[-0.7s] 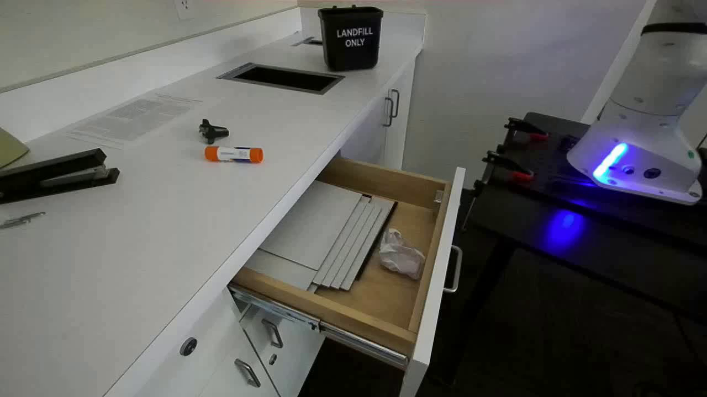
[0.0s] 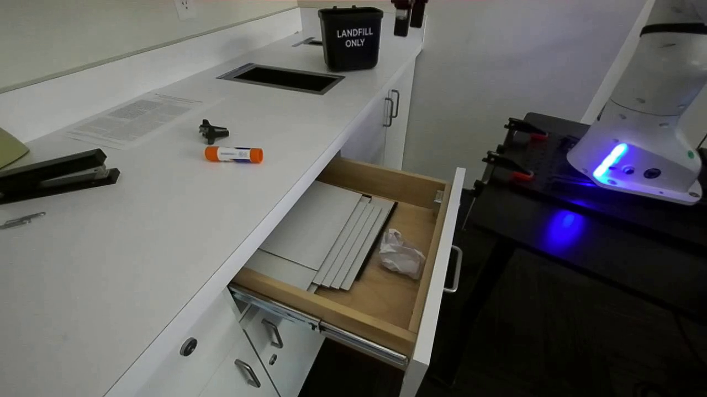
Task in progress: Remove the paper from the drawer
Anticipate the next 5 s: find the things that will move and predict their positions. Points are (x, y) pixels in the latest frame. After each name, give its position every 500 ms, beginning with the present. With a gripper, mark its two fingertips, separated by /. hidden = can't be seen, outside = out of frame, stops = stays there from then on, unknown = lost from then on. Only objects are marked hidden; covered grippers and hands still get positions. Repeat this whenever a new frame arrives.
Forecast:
crumpled white paper: (400, 255) (400, 255) (400, 255) (400, 255) (400, 255) (400, 255) (400, 255) (398, 253) (392, 254) (384, 245) (374, 202)
gripper: (413, 28)/(400, 36) (427, 103)/(424, 120) (428, 105)/(424, 122) (422, 149)/(426, 174) (404, 199)/(411, 226) (407, 229)/(415, 258) (407, 237)/(417, 267) (398, 239)/(406, 271) (393, 254)/(397, 270) (390, 264)/(391, 268) (362, 204)/(362, 207)

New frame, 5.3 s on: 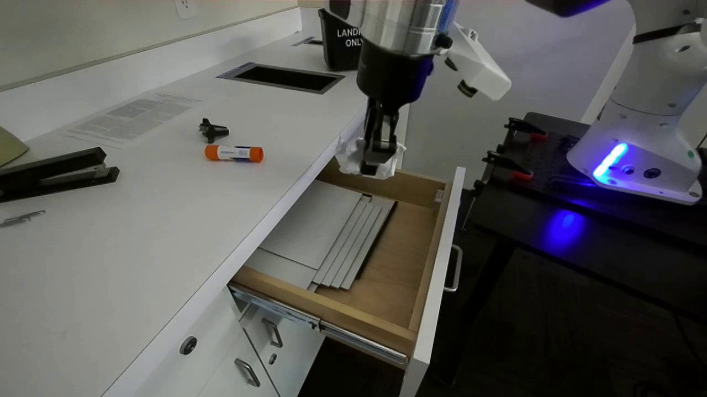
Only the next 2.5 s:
crumpled white paper: (369, 158) (370, 146) (313, 81) (293, 66) (287, 84) (253, 116)
gripper: (367, 169)/(367, 173) (367, 160)/(367, 164) (306, 84)/(304, 86) (282, 67)/(279, 68) (278, 86)/(271, 88) (282, 83)/(253, 88)

